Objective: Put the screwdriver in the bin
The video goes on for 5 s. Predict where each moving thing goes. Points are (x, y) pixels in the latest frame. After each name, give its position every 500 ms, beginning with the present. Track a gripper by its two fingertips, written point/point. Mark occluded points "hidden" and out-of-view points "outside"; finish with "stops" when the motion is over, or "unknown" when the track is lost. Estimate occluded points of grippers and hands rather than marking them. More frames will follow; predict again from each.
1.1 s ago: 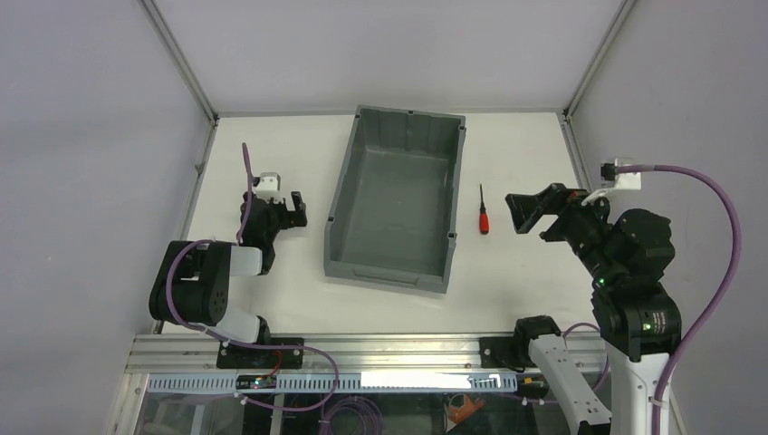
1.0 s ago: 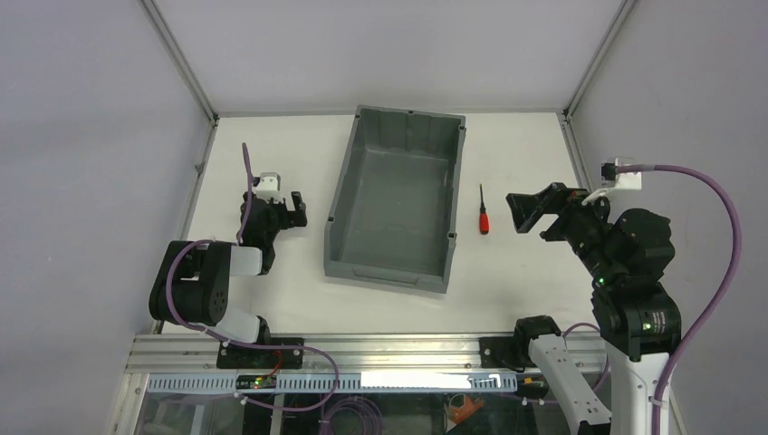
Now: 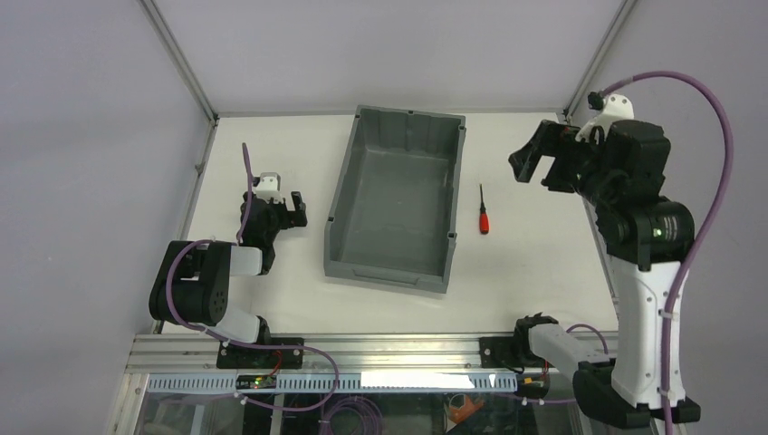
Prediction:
red-handled screwdriver: (484, 211) (484, 211) (484, 211) (484, 211) (484, 211) (486, 210) (491, 208) (502, 186) (501, 160) (470, 148) (428, 159)
right gripper: (520, 180)/(548, 186) (498, 169)/(530, 175) (486, 193)/(521, 200) (481, 206)/(512, 212) (477, 218)/(503, 223) (479, 223)/(495, 226) (484, 220)/(496, 222) (494, 200)/(507, 203) (493, 180)/(507, 182) (464, 172)/(479, 174) (422, 182)/(438, 181)

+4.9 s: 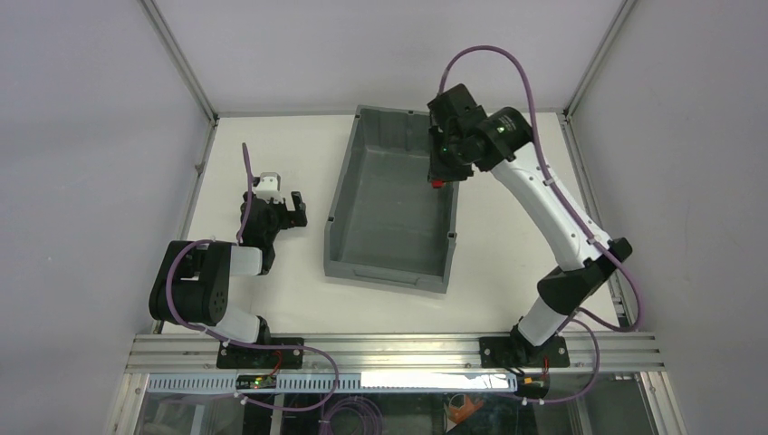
red-handled screwdriver: (436, 154) (409, 171) (397, 193) (397, 204) stops
right gripper: (430, 178)/(445, 178) (404, 191)/(418, 190) (393, 209)/(407, 207) (392, 219)/(407, 217) (392, 222)/(410, 220) (389, 216)/(415, 214) (389, 190)/(422, 189) (404, 177)/(441, 175) (457, 171)/(489, 178) (474, 200)/(504, 206) (483, 225)/(510, 231)

